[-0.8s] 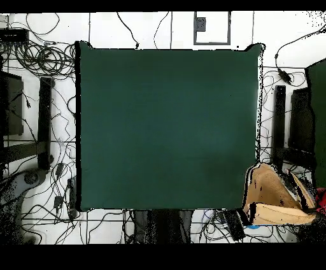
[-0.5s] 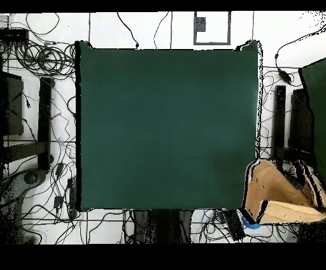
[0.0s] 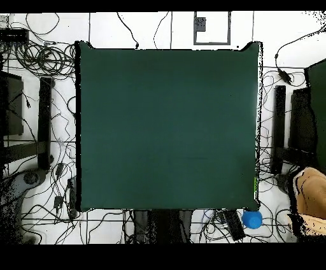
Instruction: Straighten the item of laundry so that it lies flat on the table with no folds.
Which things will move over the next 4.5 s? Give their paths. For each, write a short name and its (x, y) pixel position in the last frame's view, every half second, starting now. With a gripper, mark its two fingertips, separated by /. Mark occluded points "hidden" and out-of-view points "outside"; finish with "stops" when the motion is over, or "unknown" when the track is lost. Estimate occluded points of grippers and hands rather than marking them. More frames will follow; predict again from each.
tan garment: (313, 203) (302, 198) (305, 202) (296, 187) (296, 204) (292, 204) (289, 207) (281, 208) (272, 209) (264, 207)
right gripper: outside outside outside outside (319, 234)/(322, 229) (318, 237)/(321, 232) (312, 238)/(316, 234) (301, 240)/(306, 236) (289, 239)/(294, 235) (280, 237)/(285, 232)

